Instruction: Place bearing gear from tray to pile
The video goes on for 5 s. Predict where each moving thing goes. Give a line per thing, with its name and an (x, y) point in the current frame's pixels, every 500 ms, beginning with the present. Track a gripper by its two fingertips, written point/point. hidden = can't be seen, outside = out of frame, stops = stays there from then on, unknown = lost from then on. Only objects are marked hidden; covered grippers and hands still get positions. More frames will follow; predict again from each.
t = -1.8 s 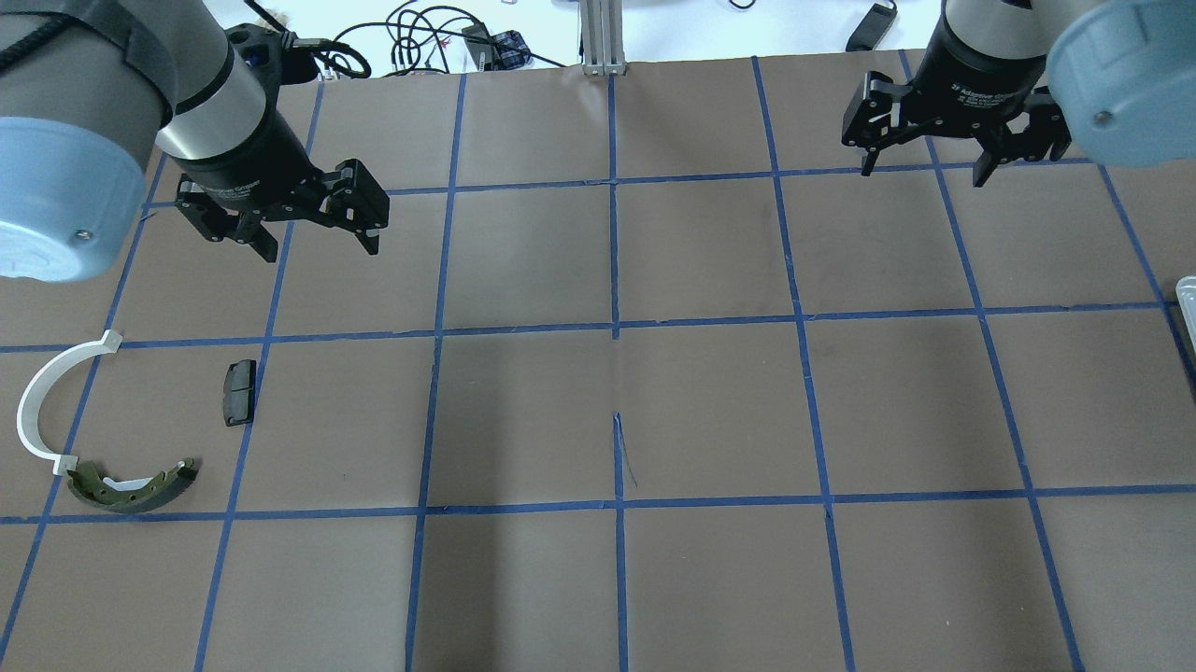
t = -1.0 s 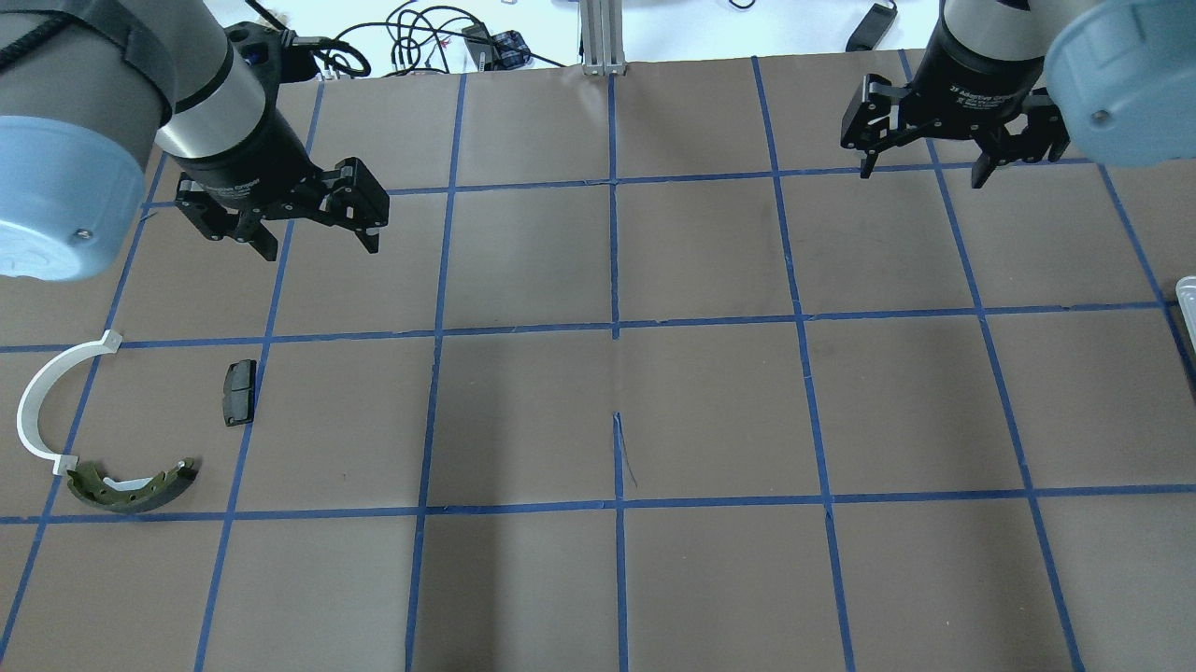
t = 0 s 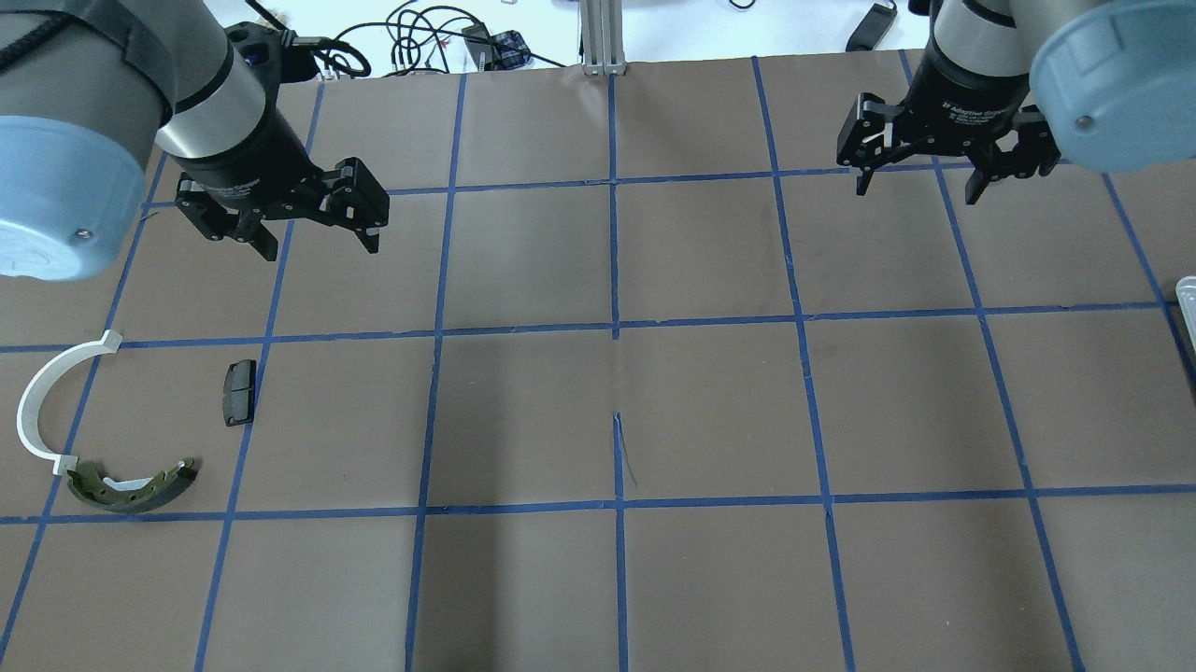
robot's right gripper: (866, 188)/(966, 196) (887, 189)/(988, 187) (1107, 192)/outside outside outside outside outside outside outside outside outside

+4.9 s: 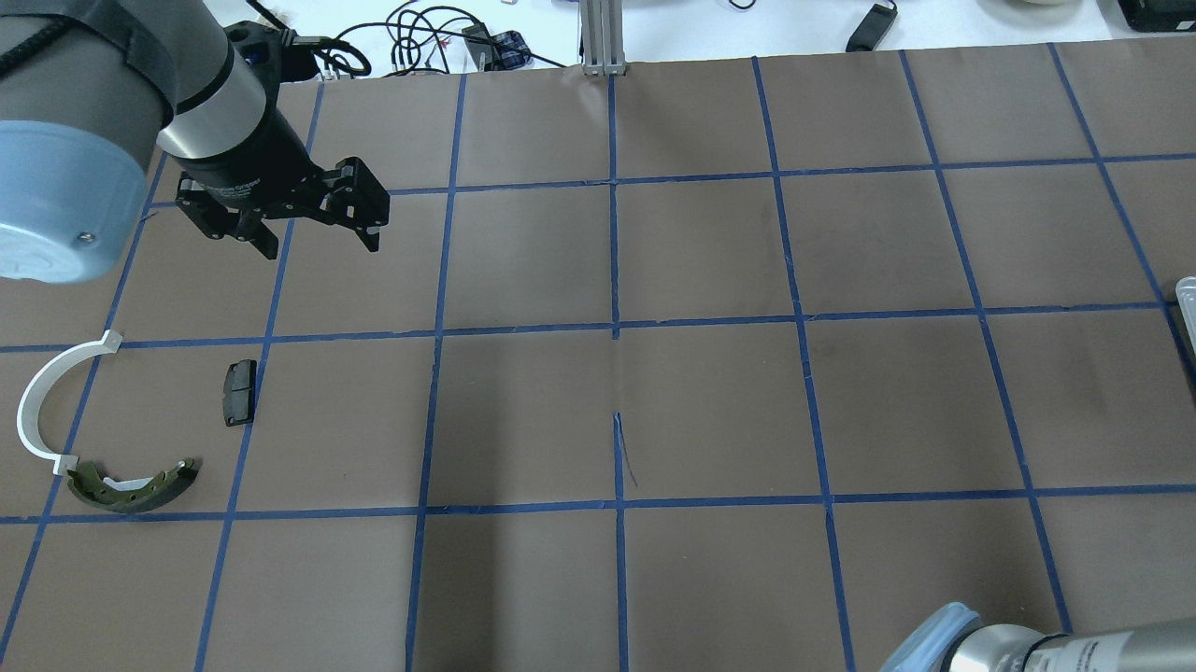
small black bearing gear: hidden hidden (829, 331) (673, 338) (633, 340) stops
robot's left gripper: (280, 251)/(372, 243) (279, 250)/(371, 243) (279, 250)/(371, 243) (277, 250)/(369, 242) (276, 253)/(368, 245) (281, 248)/(371, 239) (339, 238)/(422, 227) (497, 268)/(574, 254) (596, 320)/(665, 305) (610, 342)/(674, 330) (608, 339)/(666, 331)
robot's right gripper: outside (1056, 323)/(1075, 324) (826, 328)/(844, 333) (662, 331)/(675, 340) (615, 335)/(631, 347) (668, 255)/(734, 283) (831, 219)/(915, 219) (1079, 256)/(1172, 239) outside outside outside

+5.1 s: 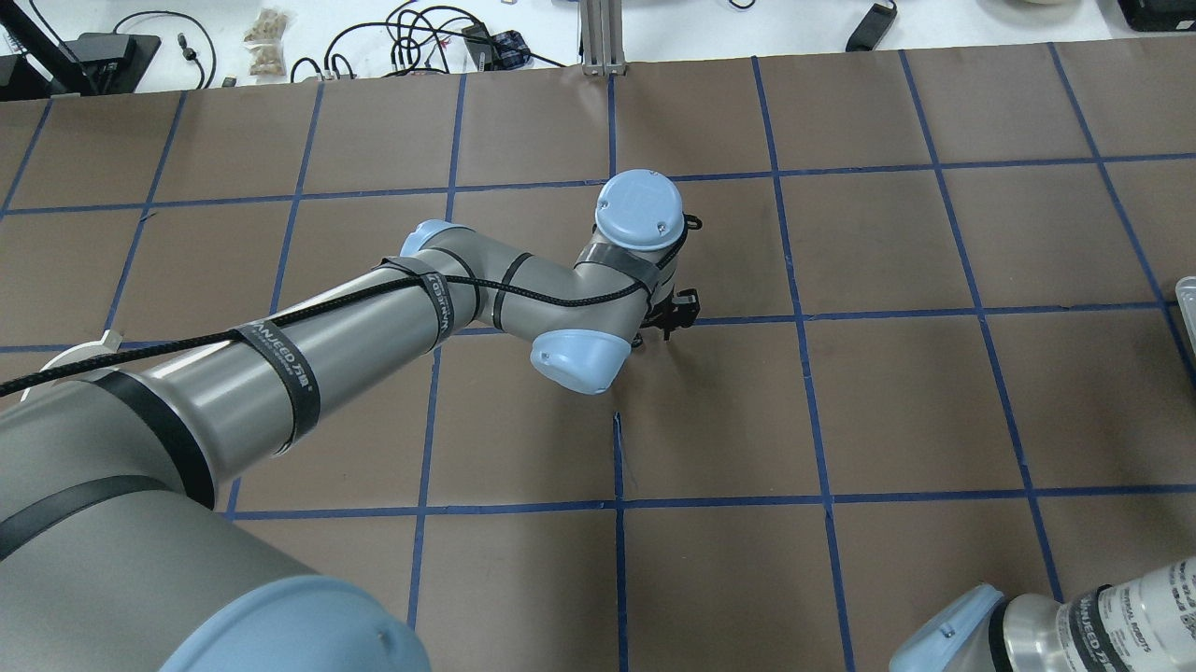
small black bearing gear: (634, 340) (634, 340) (608, 317) (457, 287) hidden hidden hidden hidden (174, 358) hidden hidden
small black bearing gear: hidden hidden hidden (1063, 381) (923, 372) (726, 359) (628, 354) stops
robot's left gripper: (611, 339)/(664, 332) (626, 342)/(649, 339) (608, 323)/(624, 321) (454, 280)/(471, 280) (278, 287)/(294, 289) (168, 347)/(184, 349) (158, 346)/(177, 347) (148, 324)/(205, 328) (220, 306)/(284, 311) (395, 297)/(463, 290) (551, 329)/(615, 307)
robot's right gripper: outside outside outside (1128, 369)/(1146, 374) (888, 365)/(906, 375) (693, 345)/(706, 356) (608, 342)/(620, 354) (609, 317)/(643, 346) (704, 239)/(777, 262) (872, 166)/(975, 172) (889, 144)/(1000, 149)

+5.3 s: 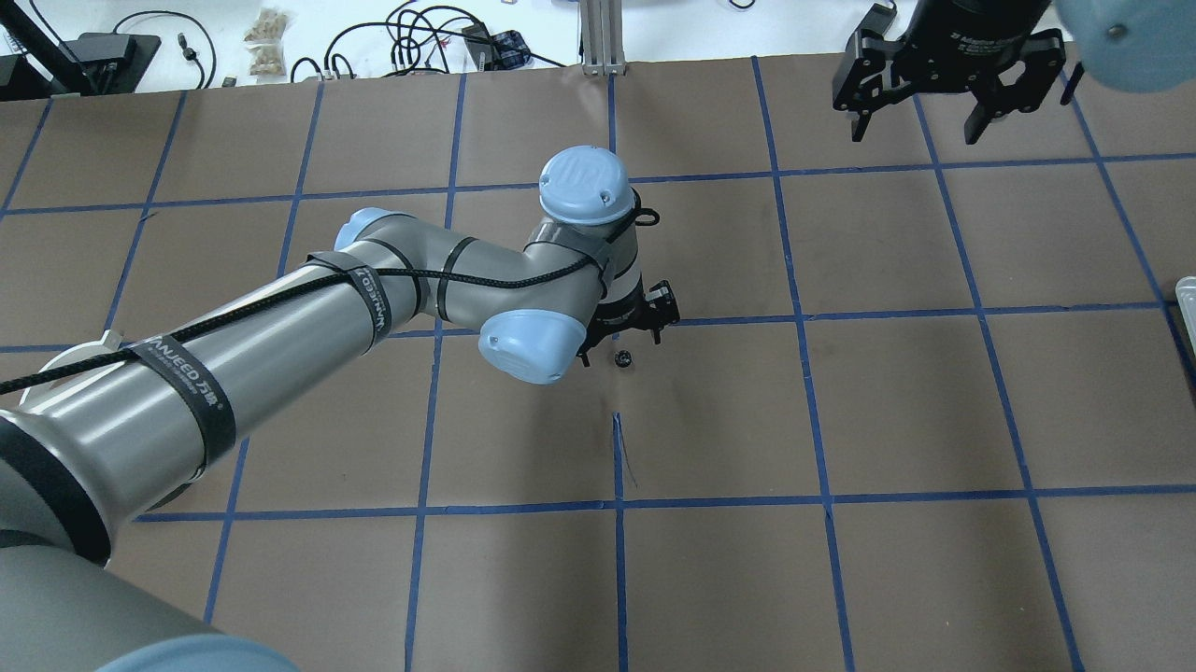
small black bearing gear: (622, 358) (622, 358) (622, 358) (599, 347) (556, 326) (486, 319) (364, 339) (242, 359) (177, 375) stops
robot's left gripper: (587, 358)/(650, 338) (599, 365)/(661, 345) (604, 367)/(659, 347) (619, 366)/(643, 357) (601, 347)/(617, 342) (465, 300)/(482, 299) (327, 316)/(343, 317) (233, 357)/(251, 357) (170, 373)/(187, 374) (173, 377)/(192, 377) (130, 345)/(195, 348)
robot's right gripper: (859, 134)/(964, 136) (832, 124)/(931, 128) stops

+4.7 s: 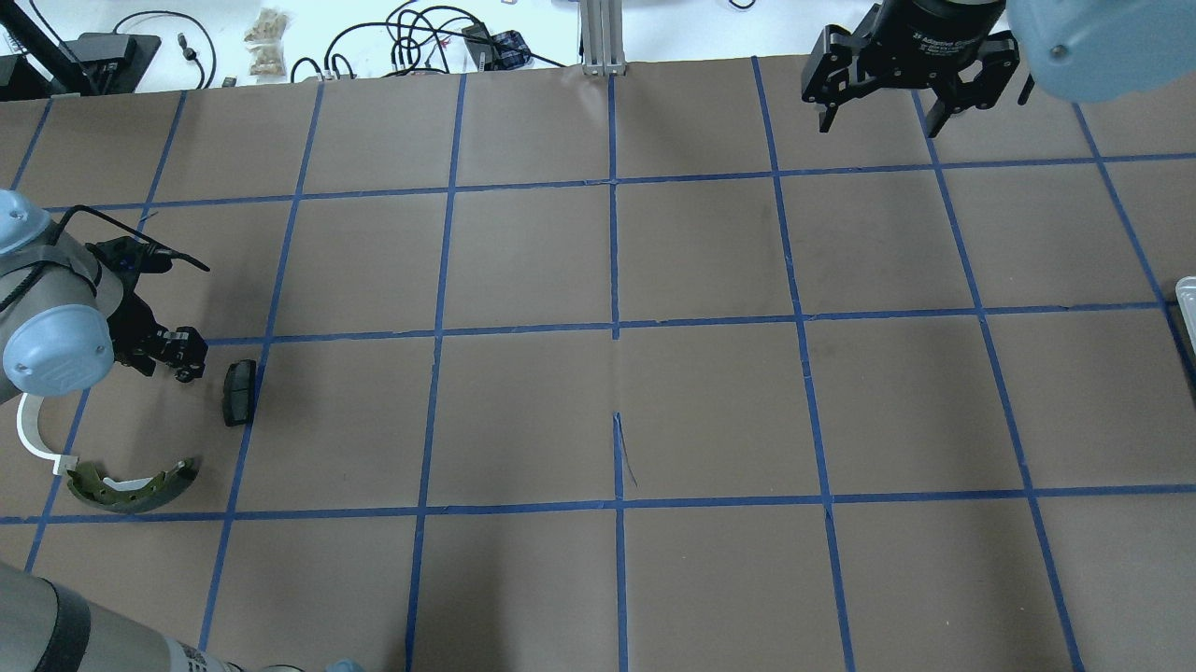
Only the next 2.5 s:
robot's left gripper: (160, 371)/(196, 372) (131, 324)/(199, 327) (180, 232)/(261, 228) (257, 222)/(354, 214) (298, 228)/(393, 223) (254, 219)/(351, 213)

